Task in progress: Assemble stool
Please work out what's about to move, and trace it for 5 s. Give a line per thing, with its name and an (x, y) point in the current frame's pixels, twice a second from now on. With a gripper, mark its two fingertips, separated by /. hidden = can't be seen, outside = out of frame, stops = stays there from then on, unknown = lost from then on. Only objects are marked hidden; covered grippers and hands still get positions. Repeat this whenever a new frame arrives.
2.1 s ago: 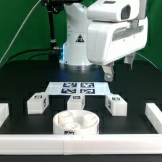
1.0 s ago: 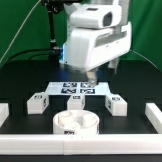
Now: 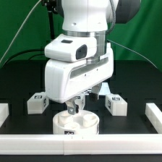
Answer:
round white stool seat: (76, 125) (76, 125) (77, 125) (78, 124) (82, 124) (89, 125) (116, 127) (123, 127) (130, 127) (136, 128) (136, 127)
gripper: (75, 112)/(91, 102) (78, 116)/(95, 105) (84, 122)/(101, 111) (84, 122)/(100, 112) (88, 119)/(96, 114) (90, 119)/(98, 114) (128, 122)/(134, 116) (142, 122)/(147, 117) (136, 126)/(146, 115) (135, 126)/(146, 115) (137, 114)/(147, 104)

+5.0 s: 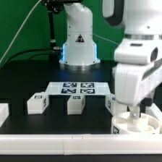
white tagged stool leg: (116, 104) (116, 104) (116, 104) (116, 104) (116, 104) (116, 104) (116, 104) (116, 104) (116, 104) (118, 104) (120, 100)
gripper: (137, 114)/(147, 104) (130, 110)/(147, 101) (119, 102)/(146, 99) (117, 100)/(148, 99) (111, 96)/(139, 96) (109, 99)/(136, 99) (110, 101)/(137, 101) (107, 102)/(133, 101) (107, 103)/(131, 102) (113, 103)/(126, 103) (116, 97)/(129, 97)

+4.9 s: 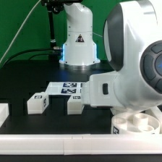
white tagged stool leg: (118, 104) (125, 84) (127, 92) (140, 80) (154, 69) (153, 76) (152, 84) (154, 97) (154, 104) (153, 107) (152, 110)
gripper: (114, 102)/(126, 102) (120, 79)/(134, 78) (123, 85)/(137, 83) (138, 72)/(153, 70) (144, 53)/(161, 52) (143, 61)/(158, 61) (143, 69)/(157, 69) (142, 85)/(154, 86) (146, 90)/(158, 90) (144, 91)/(156, 91) (144, 94)/(156, 94)

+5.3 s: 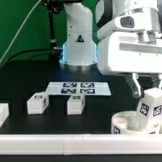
round white stool seat: (136, 127) (136, 127) (136, 128) (136, 128) (136, 128) (136, 128) (136, 128) (136, 128) (136, 128) (131, 127) (125, 127)
white tagged stool leg: (152, 112) (153, 113) (154, 114) (155, 114) (155, 114) (155, 114) (155, 114) (155, 114) (155, 114) (147, 114) (139, 113)
gripper: (142, 97)/(154, 97) (146, 99)/(158, 99) (140, 99)/outside (139, 99)/outside (156, 88)/outside (140, 85)/outside (146, 88)/outside (154, 90)/outside (157, 93)/outside (161, 104)/(156, 92) outside/(148, 93)

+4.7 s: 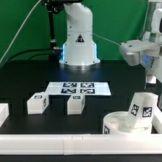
round white stool seat: (127, 127) (124, 127) (124, 127) (124, 127) (124, 127) (127, 127) (133, 127) (135, 127) (137, 127) stops
white tagged stool leg: (141, 113) (138, 114) (138, 114) (138, 114) (138, 114) (140, 115) (144, 116) (145, 116) (145, 117) (146, 116) (147, 115)
gripper: outside/(151, 92) outside/(150, 92) (157, 104)/(143, 91) (144, 111)/(134, 97) (140, 108)/(135, 101) (141, 109)/(144, 103) (138, 108)/(149, 104) (137, 108)/(154, 107) (138, 106)/(156, 109) (141, 104)/(153, 110) (152, 105)/(152, 111)

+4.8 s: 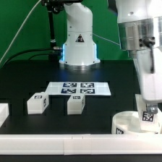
white tagged stool leg: (148, 115) (146, 115) (146, 115) (146, 115) (146, 115) (146, 115) (146, 115) (145, 115) (143, 115) (146, 114) (151, 114)
gripper: (150, 104)/(154, 111) (152, 103)/(153, 113) (151, 88)/outside (145, 89)/outside (143, 94)/outside (142, 101)/outside (139, 104)/(158, 95) (139, 112)/(156, 104) (141, 109)/(155, 107) (139, 110)/(157, 110) (142, 108)/(160, 110)

